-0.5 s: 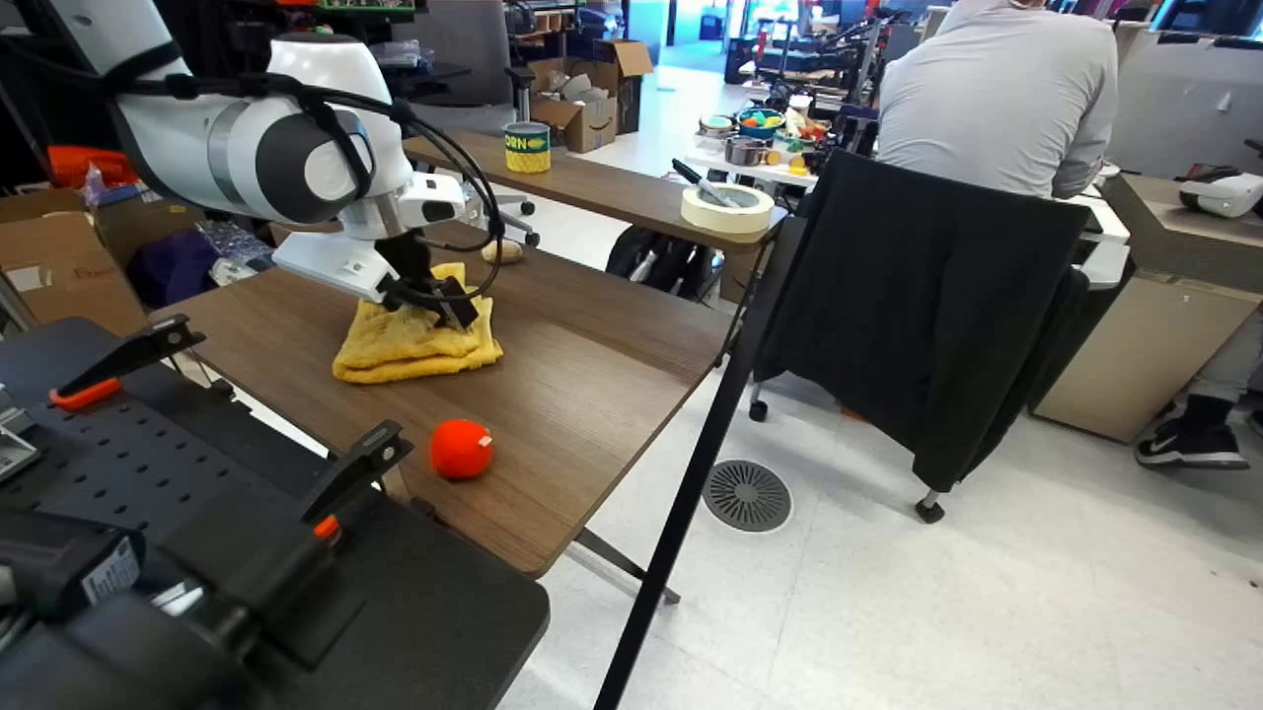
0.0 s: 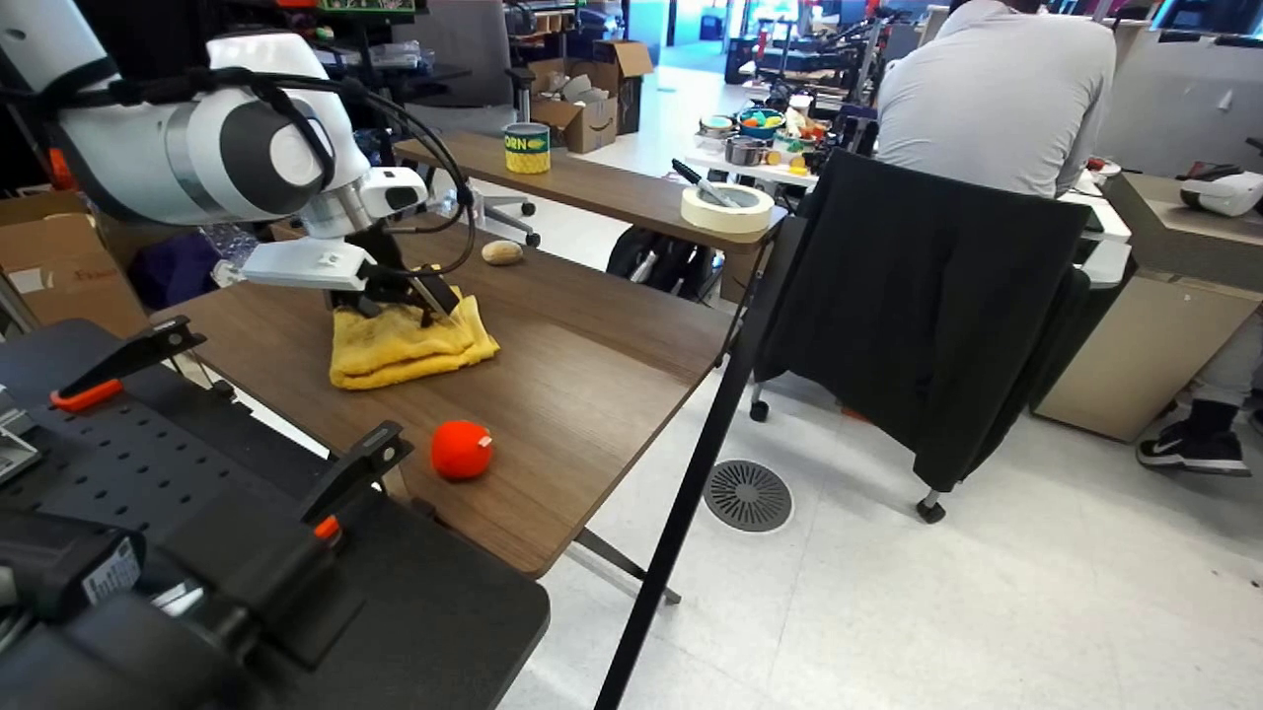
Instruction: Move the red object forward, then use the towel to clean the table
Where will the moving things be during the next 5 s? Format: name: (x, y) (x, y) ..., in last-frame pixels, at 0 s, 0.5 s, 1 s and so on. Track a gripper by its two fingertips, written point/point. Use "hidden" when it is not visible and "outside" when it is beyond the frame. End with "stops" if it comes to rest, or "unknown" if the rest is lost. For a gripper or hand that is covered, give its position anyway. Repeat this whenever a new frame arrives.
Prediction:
yellow towel: (410, 337) (475, 351) (539, 364) (598, 372) (601, 346) (498, 303) (380, 293) (328, 293) (405, 317) (500, 353) (475, 341)
gripper: (439, 337)/(384, 333) (415, 355)/(356, 354) (503, 368)/(457, 348) (650, 394)/(612, 357) (633, 358)/(606, 316) (530, 312)/(499, 281) (406, 303)/(364, 285) (348, 299)/(298, 289) (446, 327)/(406, 306) (544, 375)/(515, 337) (523, 360)/(500, 321)

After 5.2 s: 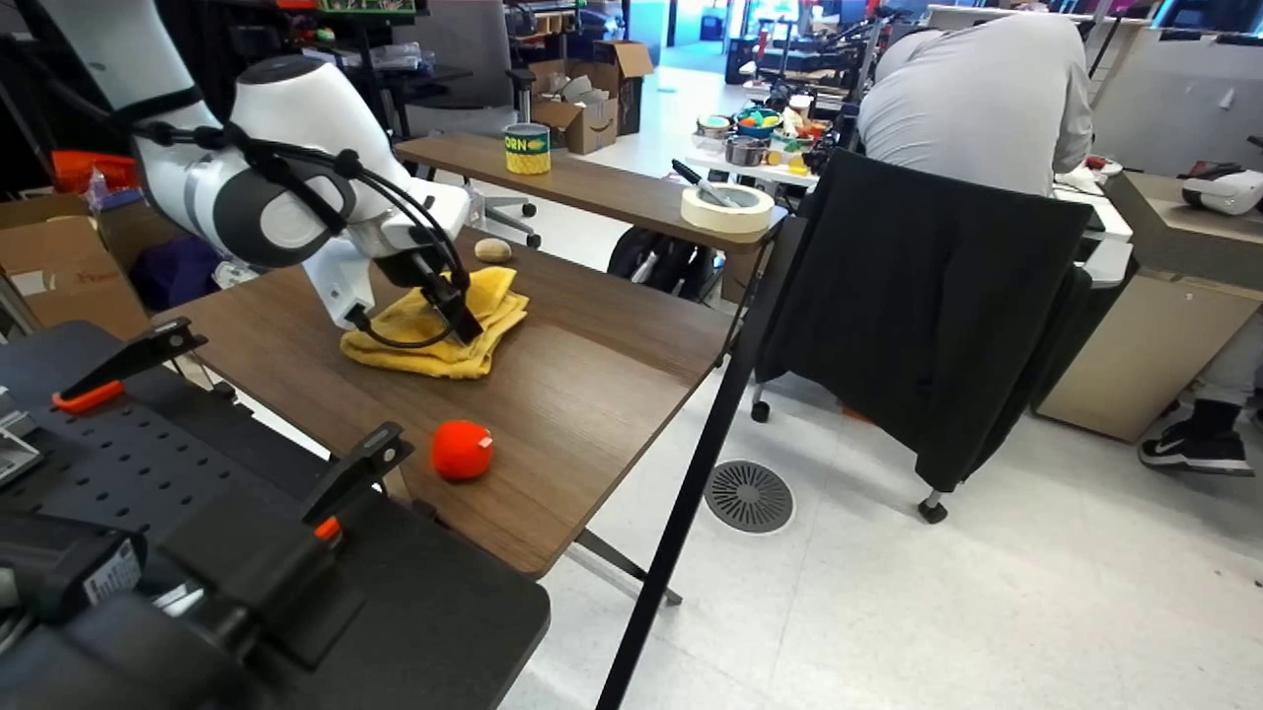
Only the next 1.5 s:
yellow towel: (440, 325) (324, 311) (314, 304) (312, 298)
gripper: (476, 341)/(447, 308) (363, 320)/(320, 302) (342, 285)/(295, 271) (325, 233)/(275, 215)

